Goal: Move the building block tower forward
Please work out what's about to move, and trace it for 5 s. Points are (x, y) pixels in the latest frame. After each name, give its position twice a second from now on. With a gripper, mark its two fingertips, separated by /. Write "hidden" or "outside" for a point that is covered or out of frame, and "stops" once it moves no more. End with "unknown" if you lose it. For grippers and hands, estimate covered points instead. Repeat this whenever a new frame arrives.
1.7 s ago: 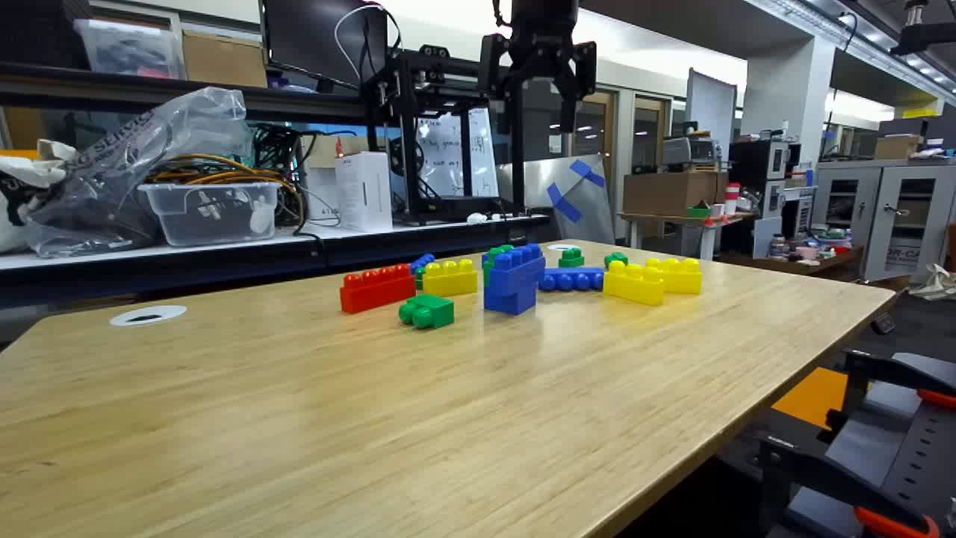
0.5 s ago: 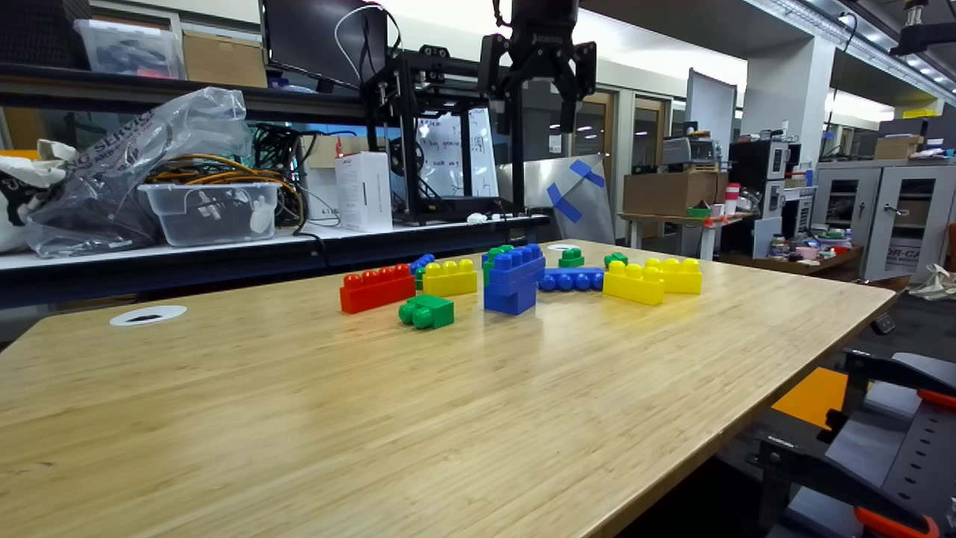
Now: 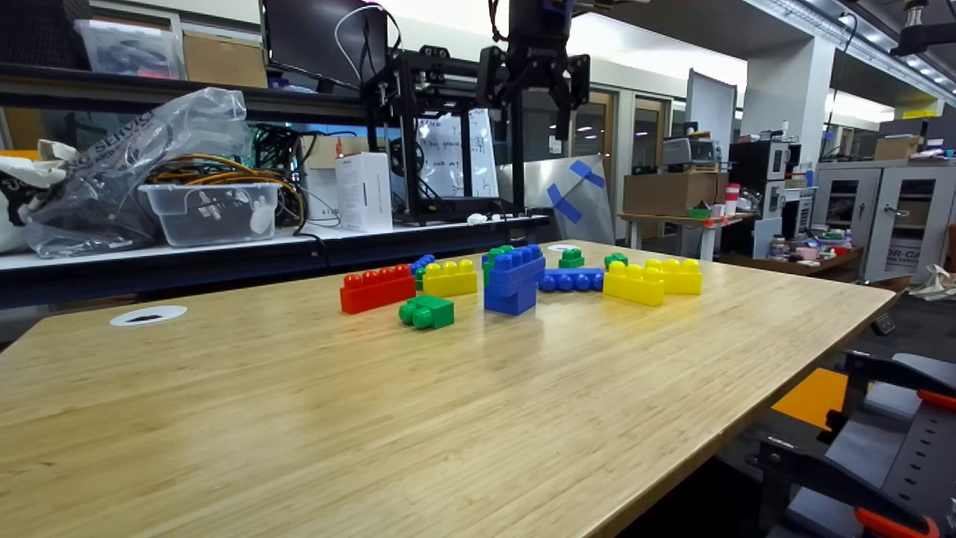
blue block tower: (514, 279) (514, 279) (514, 279) (514, 279) (514, 279) (514, 279) (515, 280) (524, 283) (538, 284) (551, 285) (553, 285)
green block tower: (502, 269) (502, 269) (502, 269) (502, 269) (502, 269) (502, 269) (503, 269) (512, 272) (526, 274) (538, 275) (539, 275)
gripper: (556, 138)/(502, 139) (521, 138)/(472, 137) (500, 171)/(456, 172) (490, 205)/(449, 211) (488, 238)/(463, 243) (481, 256)/(477, 257) (481, 262)/(481, 262) (495, 266)/(495, 266) (510, 263)/(510, 263) (524, 265)/(524, 265) (518, 243)/(518, 243)

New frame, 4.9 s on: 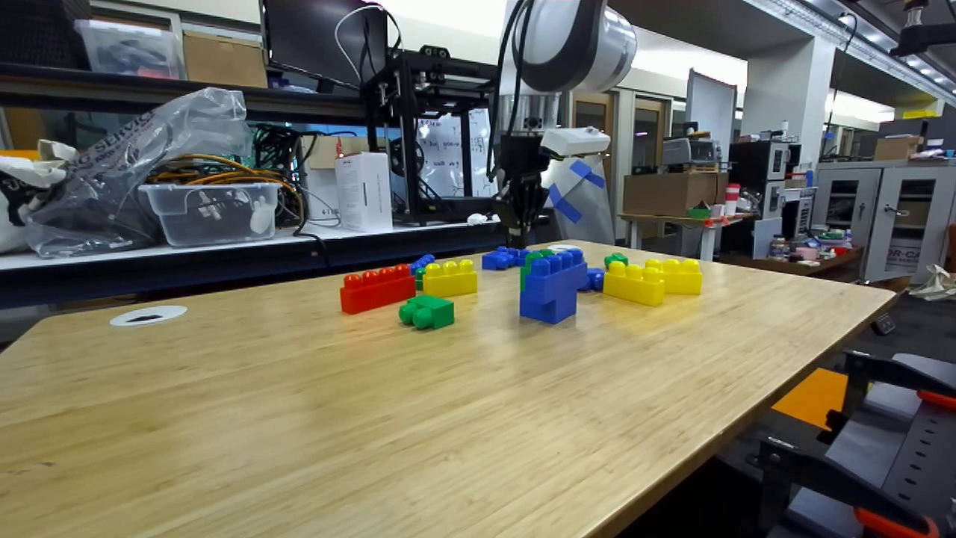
gripper: (518, 246)/(517, 246) (525, 239)/(525, 239) (538, 258)/(538, 259) (558, 263)/(558, 263) (564, 269)/(563, 269) (574, 277)/(573, 277) (584, 273)/(583, 273) (577, 258)/(576, 258) (573, 255)/(573, 255) (546, 205)/(546, 205) (535, 232)/(534, 232)

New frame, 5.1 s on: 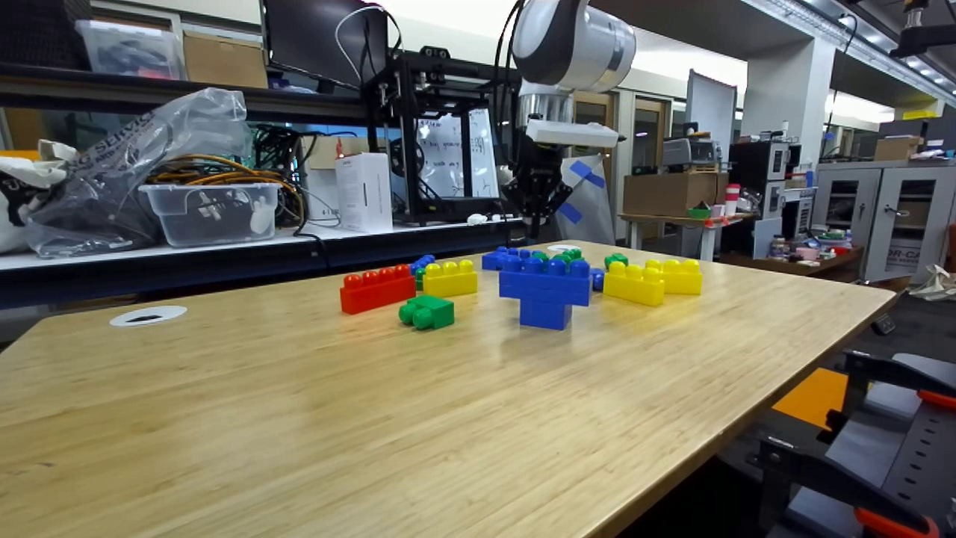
blue block tower: (545, 290) (545, 290) (545, 290) (545, 290) (543, 292) (541, 294) (533, 299) (527, 301) stops
green block tower: (548, 278) (548, 278) (550, 279) (552, 279) (553, 281) (553, 284) (545, 287) (539, 289) stops
gripper: (533, 236)/(532, 236) (525, 247)/(525, 247) (541, 256)/(541, 256) (554, 258)/(554, 258) (560, 257)/(560, 257) (559, 261)/(558, 261) (550, 264)/(549, 264) (544, 266)/(543, 266) (539, 268)/(539, 268) (544, 264)/(544, 264) (555, 230)/(548, 231)

